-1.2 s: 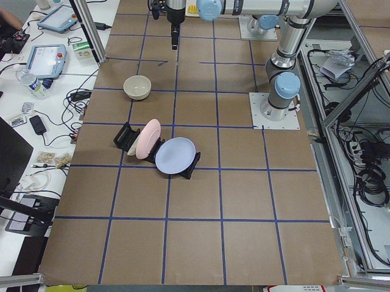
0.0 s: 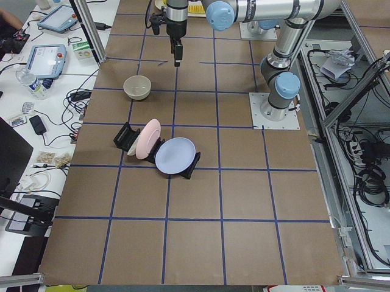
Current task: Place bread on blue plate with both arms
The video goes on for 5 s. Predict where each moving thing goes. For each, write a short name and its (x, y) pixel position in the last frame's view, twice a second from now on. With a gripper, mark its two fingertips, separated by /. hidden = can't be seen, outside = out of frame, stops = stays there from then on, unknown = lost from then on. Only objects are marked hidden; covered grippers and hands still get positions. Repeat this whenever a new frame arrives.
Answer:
blue plate: (175, 156) (175, 156) (175, 156) (175, 156) (175, 156) (177, 155) (182, 153) (188, 129) (186, 106) (179, 85) (173, 64)
yellow ridged bread: (197, 9) (197, 9) (197, 9) (197, 9) (197, 9) (197, 8) (196, 4) (193, 1) (191, 2) (190, 4) (189, 7)
left gripper: (177, 67)/(177, 64) (180, 113)/(181, 109) (182, 155)/(184, 150) (185, 163)/(187, 158) (187, 170)/(189, 166) (190, 173)/(192, 169) (194, 165)/(196, 163) (200, 139)/(201, 136) (197, 116)/(198, 113) (189, 95)/(190, 92) (181, 74)/(181, 71)

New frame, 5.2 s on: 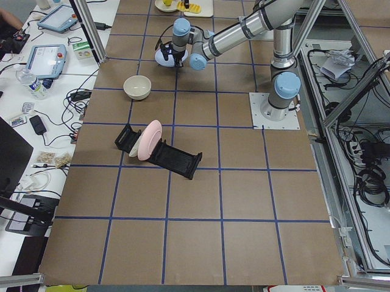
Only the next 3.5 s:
yellow ridged bread: (189, 8) hidden hidden hidden (180, 49) (178, 51) (177, 53) (177, 55)
right gripper: (186, 9)/(187, 7) (186, 18)/(187, 15) (185, 27)/(186, 24) (181, 39)/(182, 36) (178, 48)/(179, 46) (179, 46)/(180, 43) (180, 43)/(181, 41) (181, 42)/(182, 40)

